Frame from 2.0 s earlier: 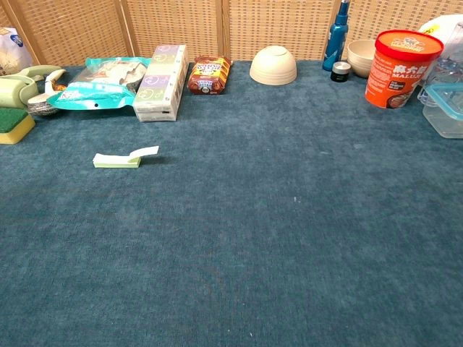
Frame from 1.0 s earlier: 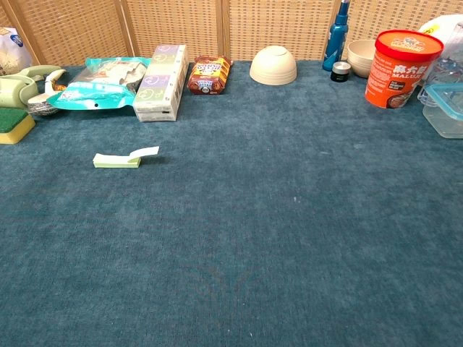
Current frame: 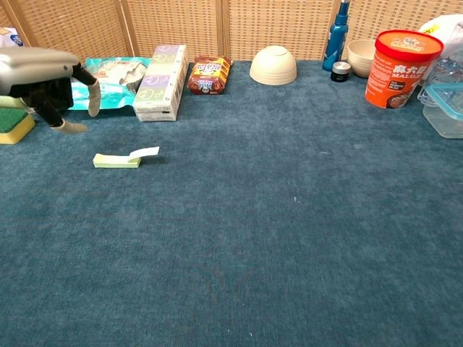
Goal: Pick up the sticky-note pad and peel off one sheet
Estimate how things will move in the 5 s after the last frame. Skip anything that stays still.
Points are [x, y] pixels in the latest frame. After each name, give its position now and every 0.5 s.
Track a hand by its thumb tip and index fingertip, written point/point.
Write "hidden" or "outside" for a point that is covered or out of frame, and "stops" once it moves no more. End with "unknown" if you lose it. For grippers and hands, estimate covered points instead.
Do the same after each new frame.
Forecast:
pale green sticky-note pad: [116, 161] [116, 161] [116, 161] [116, 161] [117, 160] [117, 159] [115, 158] [113, 144] [117, 122] [128, 106] [146, 95]
single curled sticky-note sheet: [143, 153] [143, 153] [143, 153] [143, 153] [144, 153] [144, 154] [143, 155] [140, 141] [145, 117] [158, 99] [179, 89]
left robot hand: [85, 129]/[93, 114] [87, 154]/[97, 139] [102, 167]/[111, 153] [103, 167]/[108, 154] [103, 165]/[108, 153] [103, 164]/[108, 152] [103, 163]/[108, 152] [100, 150]/[105, 138] [103, 129]/[110, 115] [114, 113]/[124, 97] [130, 103]/[140, 86]
right robot hand: outside outside outside outside outside outside outside outside outside [454, 105]/[438, 44] [400, 87]/[382, 26]

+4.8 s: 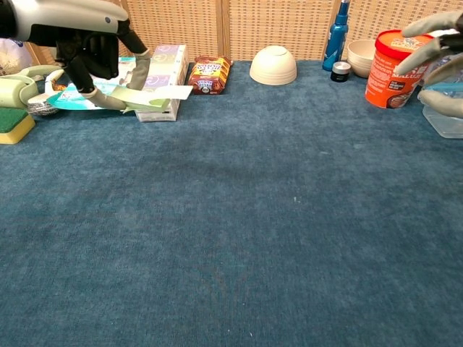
pale green sticky-note pad: [140, 99] [156, 90] [167, 84] [178, 87] [189, 88] [203, 89] [218, 87] [225, 85] [227, 87] [229, 88] [231, 89]
single curled sticky-note sheet: [171, 93] [190, 84] [201, 77] [213, 79] [225, 80] [239, 81] [256, 78] [264, 76] [266, 77] stops
left robot hand: [124, 106]/[134, 90] [139, 97]/[149, 80] [150, 91]/[161, 75] [161, 93]/[171, 78] [171, 94]/[182, 79] [184, 96]/[194, 80] [199, 94]/[209, 78] [206, 92]/[216, 77] [208, 94]/[218, 78] [209, 94]/[219, 80] [212, 94]/[221, 80]
right robot hand: [420, 95]/[404, 33] [370, 74]/[350, 17] [335, 85]/[315, 41] [315, 87]/[299, 64] [297, 88]/[280, 64] [281, 86]/[265, 62] [284, 83]/[268, 60] [284, 86]/[268, 64] [282, 85]/[270, 67] [281, 82]/[273, 69] [279, 80]/[274, 71]

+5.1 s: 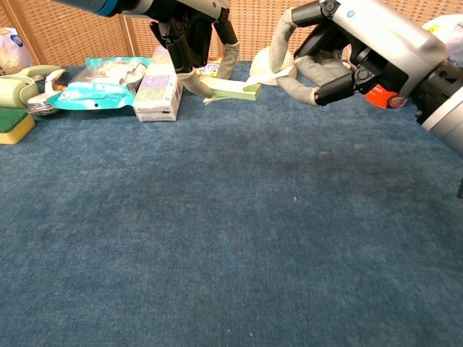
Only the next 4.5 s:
pale green sticky-note pad: [231, 89] [231, 90] [229, 92] [210, 98] [185, 98] [153, 104] [131, 119] [130, 153] [136, 176] [136, 176]
single curled sticky-note sheet: [269, 77] [269, 78] [270, 81] [276, 86] [286, 88] [312, 161] [326, 210] stops
left robot hand: [212, 95]/[221, 80] [212, 96]/[222, 81] [209, 98]/[219, 83] [193, 103]/[202, 89] [169, 104]/[178, 90] [138, 111]/[146, 97] [117, 126]/[124, 112] [105, 133]/[122, 112] [64, 116]/[86, 81] outside
right robot hand: [279, 79]/[275, 71] [279, 79]/[278, 73] [280, 81]/[281, 75] [288, 82]/[290, 75] [300, 83]/[301, 77] [329, 97]/[313, 67] [356, 100]/[330, 47] [369, 90]/[344, 31] [383, 83]/[359, 24] [428, 89]/[409, 29]

